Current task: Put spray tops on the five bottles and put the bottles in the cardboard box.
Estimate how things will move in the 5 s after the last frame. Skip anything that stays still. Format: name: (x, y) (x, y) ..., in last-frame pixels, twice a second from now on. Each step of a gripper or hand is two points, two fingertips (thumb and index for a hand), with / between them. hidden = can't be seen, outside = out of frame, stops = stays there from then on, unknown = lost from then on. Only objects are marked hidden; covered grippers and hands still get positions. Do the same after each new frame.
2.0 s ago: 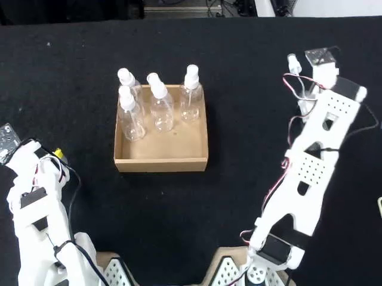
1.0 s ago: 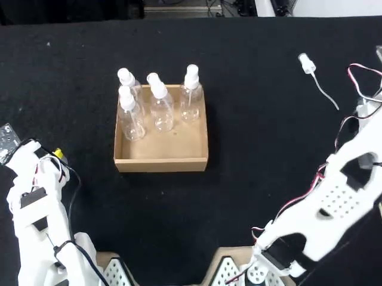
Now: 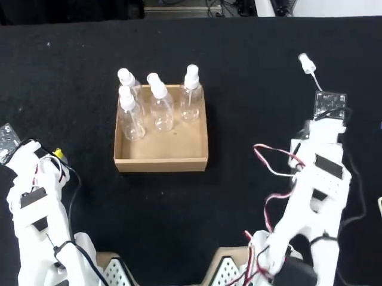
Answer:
white spray top with tube: (315, 76) (315, 76) (315, 76) (315, 76) (314, 76) (312, 77) (312, 77) (312, 77) hidden hidden (293, 77)
clear plastic bottle: (307, 152) (289, 166) (284, 174) stops
right gripper: (297, 148)/(320, 149) (278, 162)/(302, 159) (305, 129)/(330, 126) (320, 112)/(344, 107) (319, 111)/(341, 104) (316, 109)/(339, 101) (313, 97)/(336, 94) (298, 77)/(322, 77) (299, 76)/(312, 74) (298, 70)/(309, 71) (295, 70)/(305, 72)
human hand: outside outside outside outside outside outside outside (354, 278)/(352, 245) (353, 285)/(349, 278) (351, 283)/(355, 245) (344, 279)/(352, 230)

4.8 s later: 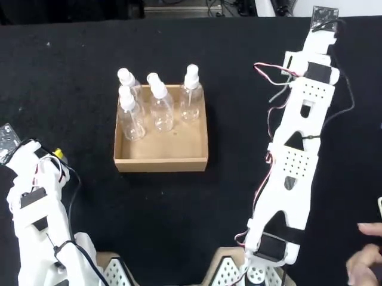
white spray top with tube: (294, 75) (292, 81) (290, 85) hidden hidden hidden (342, 125) hidden hidden (309, 137) (255, 162)
right gripper: (297, 67)/(307, 69) (293, 74)/(302, 77) (297, 83)/(305, 88) (316, 99)/(325, 104) (330, 109)/(339, 113) (330, 110)/(340, 112) (330, 110)/(341, 111) (331, 110)/(341, 110) (331, 110)/(342, 108) (302, 126)/(313, 124) (245, 157)/(257, 153)
human hand: (350, 281)/(359, 226) (334, 276)/(341, 236) (325, 273)/(331, 242) outside outside outside outside outside outside outside outside

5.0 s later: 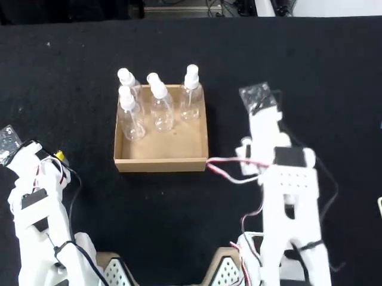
white spray top with tube: (255, 162) (252, 181) (249, 195) stops
clear plastic bottle: hidden hidden (284, 175) (283, 175) (284, 174) hidden hidden hidden hidden (339, 128) (335, 136)
right gripper: (245, 157)/(257, 153) (264, 164)/(282, 157) (278, 171)/(302, 163) (275, 177)/(302, 171) (274, 176)/(297, 171) (298, 174)/(321, 169) (304, 177)/(327, 175) (312, 160)/(335, 163) (322, 138)/(344, 145) (332, 116)/(353, 128) (330, 117)/(353, 130)

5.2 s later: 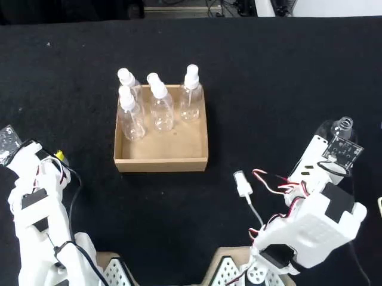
clear plastic bottle: (333, 141) (336, 145) stops
right gripper: (328, 120)/(352, 133) (332, 123)/(365, 142) (338, 122)/(376, 147) (324, 131)/(360, 152) (284, 156)/(314, 161) (245, 182)/(268, 171) (236, 195)/(254, 182) (238, 192)/(250, 184) (254, 166)/(265, 159) (334, 95)/(346, 95) (375, 67)/(379, 76)

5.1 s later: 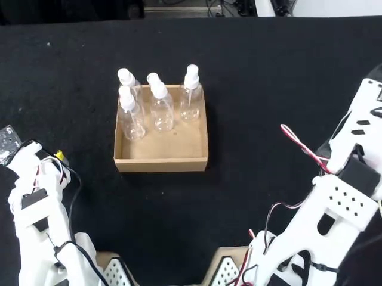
white spray top with tube: hidden hidden hidden (367, 117) (366, 119) (362, 125) (359, 129) (357, 133) stops
right gripper: (380, 64)/(381, 74) (381, 80)/(381, 91) (379, 84)/(381, 93) (370, 97)/(379, 106) (368, 102)/(379, 112) (362, 110)/(375, 120) (359, 114)/(376, 125) (363, 115)/(380, 132) (343, 127)/(381, 166) (335, 126)/(381, 164) (329, 133)/(380, 165)

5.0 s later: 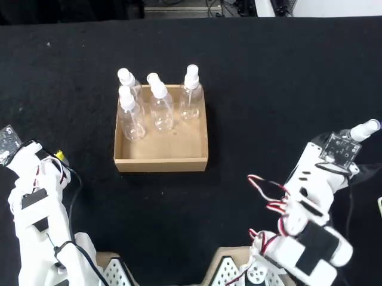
white spray top with tube: (356, 135) (355, 134) (353, 134) (352, 133) (352, 128) (324, 117) (252, 105) (197, 118) (189, 119) (182, 120) (186, 119)
clear plastic bottle: (338, 148) (337, 147) (336, 147) (335, 146) (337, 141) (310, 128) (243, 116) (192, 126) (187, 129) stops
right gripper: (329, 133)/(380, 165) (331, 129)/(371, 155) (333, 126)/(362, 145) (333, 126)/(358, 143) (334, 124)/(358, 140) (304, 114)/(330, 124) (230, 106)/(263, 104) (175, 118)/(210, 112) (171, 122)/(201, 114) (167, 127)/(192, 116) (169, 127)/(195, 115)

